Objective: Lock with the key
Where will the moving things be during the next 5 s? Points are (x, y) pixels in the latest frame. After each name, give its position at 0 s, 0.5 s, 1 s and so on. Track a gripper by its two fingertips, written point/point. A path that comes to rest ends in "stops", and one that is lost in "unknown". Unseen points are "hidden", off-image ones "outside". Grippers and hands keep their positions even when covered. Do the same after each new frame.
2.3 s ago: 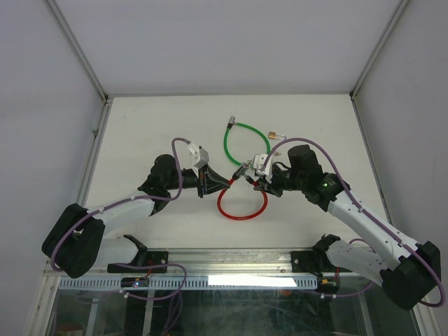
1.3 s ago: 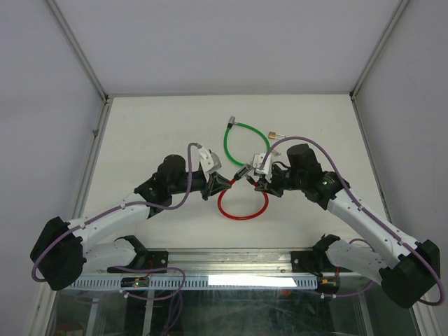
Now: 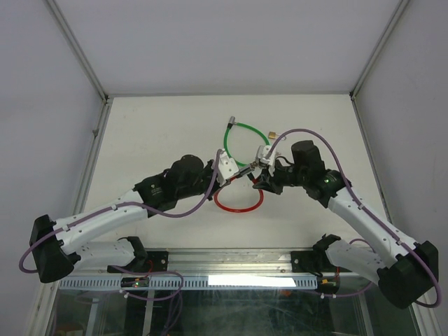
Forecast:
red cable lock with keys: (239, 189) (239, 188) (239, 188) (238, 188) (237, 188) (229, 186) (217, 182) (208, 183) (205, 181) (204, 178) (204, 177)
robot's left gripper: (229, 181)/(230, 182) (229, 182)/(230, 183) (230, 181)/(231, 182) (230, 181)/(230, 182) (226, 179)/(227, 180) (226, 179)/(226, 179) (226, 178)/(227, 180) (185, 176)/(200, 179) (170, 178)/(182, 168) (175, 176)/(179, 172) (177, 172)/(180, 170)

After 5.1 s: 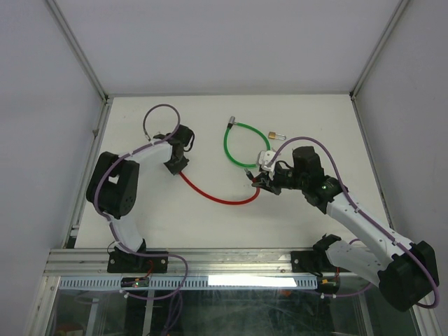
red cable lock with keys: (204, 176) (204, 176) (204, 176) (204, 176) (213, 178) (229, 188) (238, 194) (245, 198) (248, 196) (255, 194) (256, 197)
robot's left gripper: (177, 172)/(179, 170) (165, 173)/(183, 159) (171, 176)/(182, 170) (178, 170)/(179, 169) (180, 155)/(181, 154) (196, 151)/(198, 151) (208, 152)/(209, 152) (225, 152)/(227, 152) (229, 151)/(231, 152) (205, 163)/(227, 175) (220, 162)/(234, 184)
robot's right gripper: (252, 182)/(252, 181) (252, 182)/(252, 181) (252, 182)/(253, 181) (251, 183)/(252, 182) (247, 192)/(248, 191) (247, 204)/(247, 192) (241, 193)/(241, 174) (227, 181)/(227, 166) (224, 174)/(224, 173) (230, 175)/(230, 173) (233, 180)/(232, 178)

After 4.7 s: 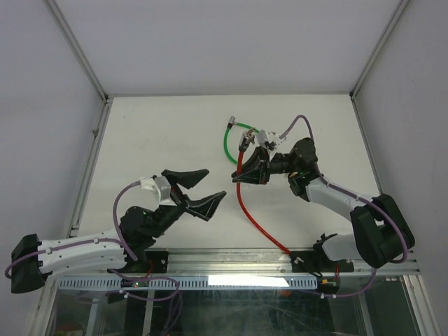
red cable lock with keys: (255, 196) (256, 199) (256, 199) (256, 196) (249, 196) (239, 181) (229, 153) (233, 120) (241, 120) (244, 121) (245, 121)
robot's left gripper: (208, 170)/(225, 190) (227, 154)/(239, 174) (241, 162)/(245, 174) (247, 163)/(248, 166) (237, 165)/(237, 167) (222, 142)/(223, 145) (226, 117)/(227, 120) (229, 74)/(230, 76) (248, 84)/(247, 84) (251, 85)/(251, 86) (252, 84)/(251, 85)
robot's right gripper: (232, 178)/(231, 176) (233, 181)/(233, 179) (233, 181)/(233, 180) (233, 181)/(233, 180) (239, 188)/(236, 175) (256, 183)/(254, 163) (258, 186)/(255, 165) (257, 183)/(249, 165) (259, 187)/(247, 171) (255, 191)/(240, 177) (253, 196)/(237, 182)

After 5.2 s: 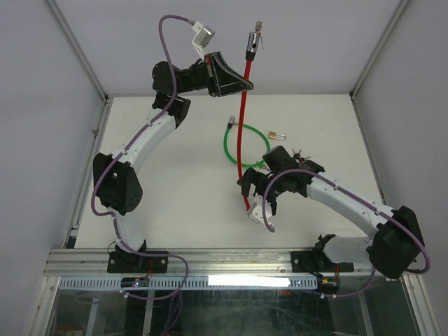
red cable lock with keys: (245, 122) (246, 124) (246, 127) (239, 131) (230, 135) (222, 135) (220, 136) (225, 147) (231, 170) (234, 174) (234, 174)
robot's left gripper: (253, 85)/(252, 86) (254, 87)/(254, 88) (254, 91)/(253, 92) (245, 101)/(245, 102) (238, 104)/(237, 105) (218, 91)/(217, 92) (218, 98)/(218, 99) (214, 126)/(214, 127) (218, 151)/(219, 153) (221, 156)/(222, 157) (221, 155)/(222, 157)
robot's right gripper: (254, 196)/(238, 184) (253, 205)/(238, 195) (244, 208)/(236, 202) (231, 203)/(226, 199) (216, 209)/(215, 209) (216, 212)/(216, 213) (214, 207)/(214, 205) (229, 182)/(229, 179) (235, 185)/(234, 184) (235, 188)/(234, 187) (234, 191)/(233, 190)

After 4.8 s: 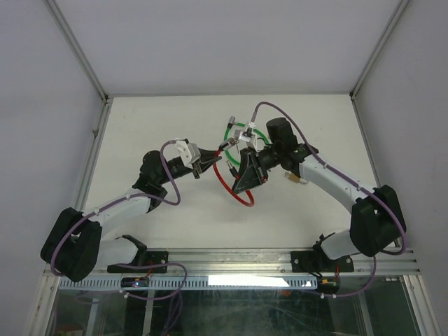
robot's left gripper: (221, 154)/(221, 156) (222, 157)/(223, 159) (224, 161)/(224, 163) (224, 163)/(225, 165) (225, 165)/(225, 167) (225, 164)/(226, 166) (221, 166)/(222, 168) (221, 165)/(222, 167) (222, 162)/(223, 164) (224, 166)/(224, 168) (226, 166)/(226, 168)

